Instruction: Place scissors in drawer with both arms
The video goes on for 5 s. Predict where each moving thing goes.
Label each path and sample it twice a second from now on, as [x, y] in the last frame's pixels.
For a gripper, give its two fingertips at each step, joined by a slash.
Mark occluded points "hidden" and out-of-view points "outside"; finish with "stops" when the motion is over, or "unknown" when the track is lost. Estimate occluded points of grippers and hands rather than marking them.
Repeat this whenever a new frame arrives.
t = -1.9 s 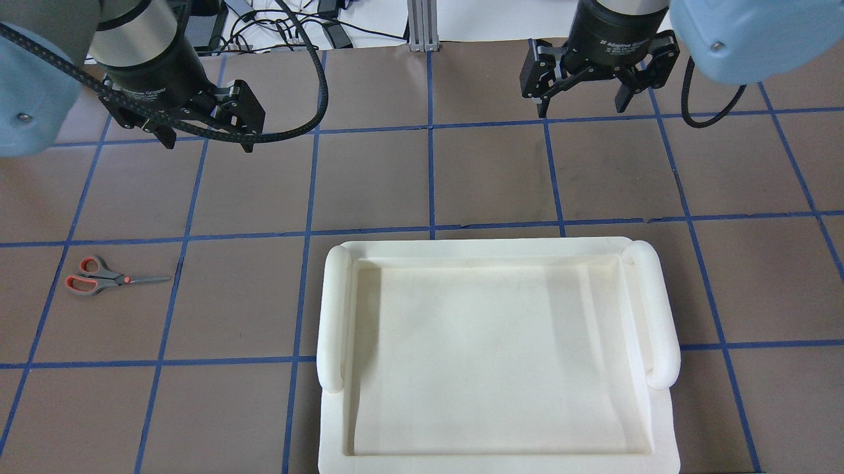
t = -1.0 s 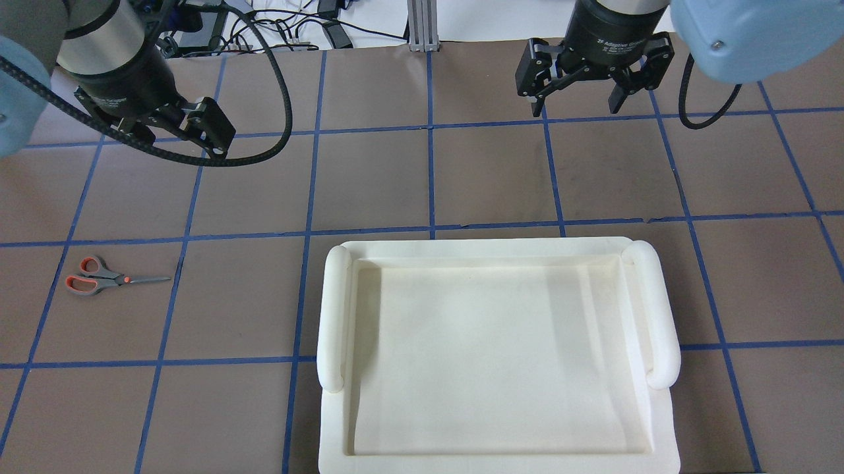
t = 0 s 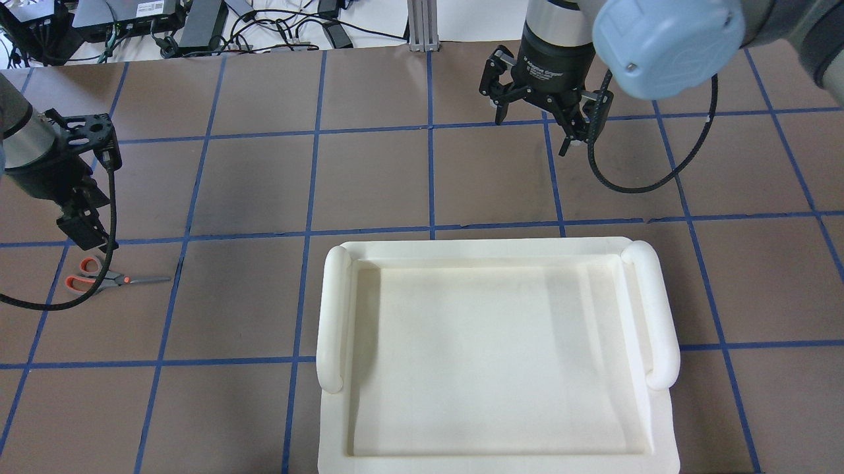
robot's left gripper: [106, 207]/[116, 248] [101, 224]/[96, 267] [102, 247]/[91, 290] [115, 257]/[103, 300] [119, 261]/[108, 302] [120, 263]/[110, 299] [119, 266]/[112, 293] [122, 261]/[113, 296] [127, 261]/[118, 295] [128, 264]/[121, 293] [127, 270]/[123, 286]
robot's right gripper: [504, 121]/[563, 149] [466, 157]/[508, 192] [452, 186]/[482, 224] [454, 206]/[479, 242] [455, 213]/[477, 248] [454, 221]/[474, 255] [454, 226]/[472, 260] stops

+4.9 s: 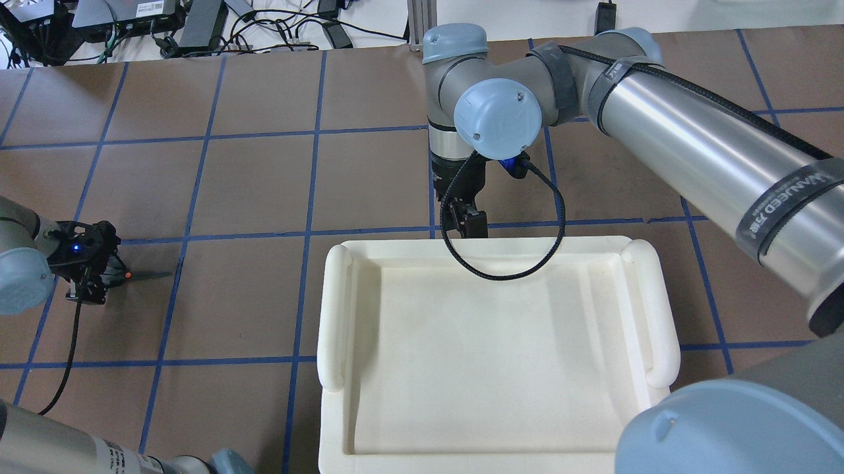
grey and orange scissors: [112, 274] [105, 260] [98, 245] [93, 218] [108, 176] [160, 147] [206, 144] [215, 159] [218, 166] [231, 158] [236, 152]
wooden drawer with white handle: hidden hidden [472, 294] [472, 290] [472, 280] [472, 268] [472, 259] [472, 254] [471, 246] [472, 235] [472, 229]
robot's left gripper: [127, 269]/[123, 287] [126, 269]/[122, 285] [114, 253]/[109, 270] [107, 211]/[103, 229] [128, 155]/[124, 174] [190, 121]/[191, 141] [225, 146]/[226, 165] [233, 165]/[232, 184] [229, 164]/[229, 183] [243, 155]/[244, 175] [246, 151]/[247, 171]
robot's right gripper: [454, 231]/[472, 263] [453, 230]/[471, 262] [452, 220]/[471, 252] [452, 211]/[473, 243] [450, 199]/[472, 230] [451, 189]/[475, 220] [454, 182]/[478, 212] [454, 176]/[479, 205] [452, 171]/[477, 199] [452, 160]/[478, 189] [455, 151]/[482, 180]

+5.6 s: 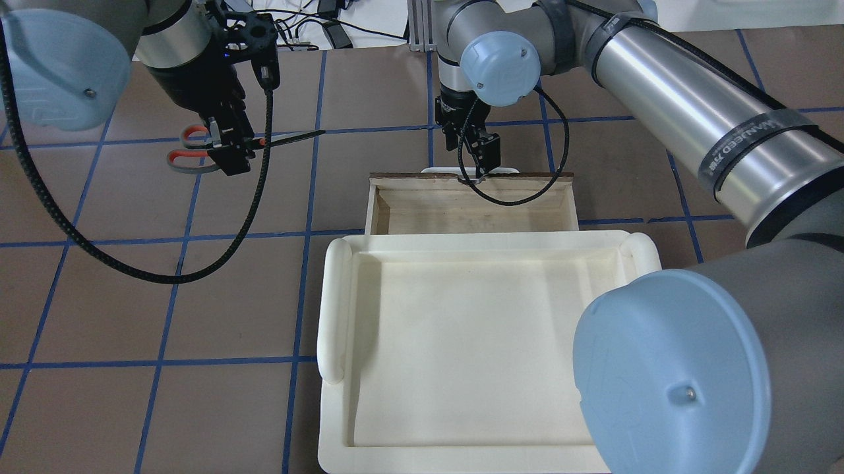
grey and orange scissors: [240, 146] [245, 146] [262, 145] [298, 150] [341, 159] [392, 175] [435, 189] [467, 207] [473, 227] [476, 236] [477, 240]
robot's left gripper: [252, 143]/[254, 163] [254, 143]/[255, 163] [273, 142]/[275, 162] [310, 146]/[312, 166] [345, 153]/[347, 173] [404, 168]/[407, 188] [457, 183]/[461, 201] [473, 206]/[478, 224] [476, 228]/[481, 245] [476, 232]/[481, 250] [473, 213]/[488, 258]
robot's right gripper: [455, 148]/[482, 177] [453, 141]/[480, 170] [452, 138]/[480, 167] [461, 132]/[494, 160] [498, 91]/[554, 109] [552, 79]/[620, 77] [564, 84]/[635, 76] [547, 88]/[617, 84] [544, 96]/[613, 93] [560, 95]/[630, 89] [564, 97]/[635, 91]

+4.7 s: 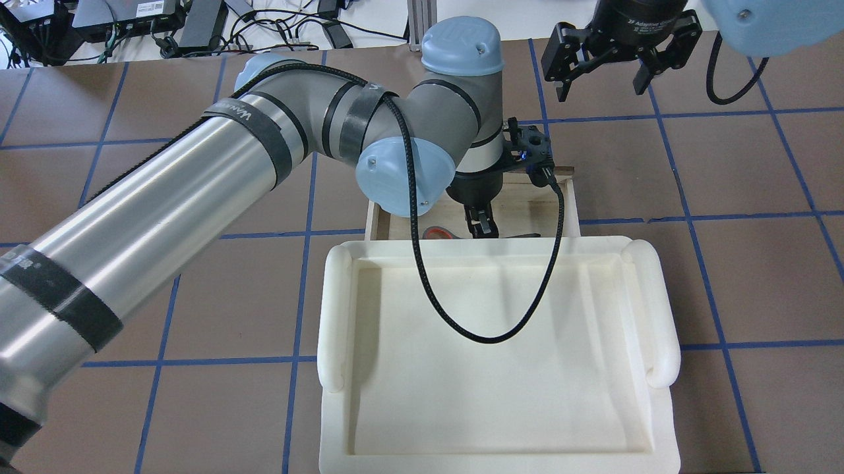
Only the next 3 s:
robot's left gripper: [474, 223]/[484, 255] [473, 210]/[488, 256] [439, 161]/[457, 210] [330, 117]/[360, 165] [210, 115]/[270, 136] [149, 138]/[223, 138] [147, 127]/[220, 124]
robot's right gripper: [563, 95]/[634, 88] [564, 100]/[635, 93] [564, 101]/[635, 95] [559, 103]/[631, 100] [554, 108]/[626, 105] stops

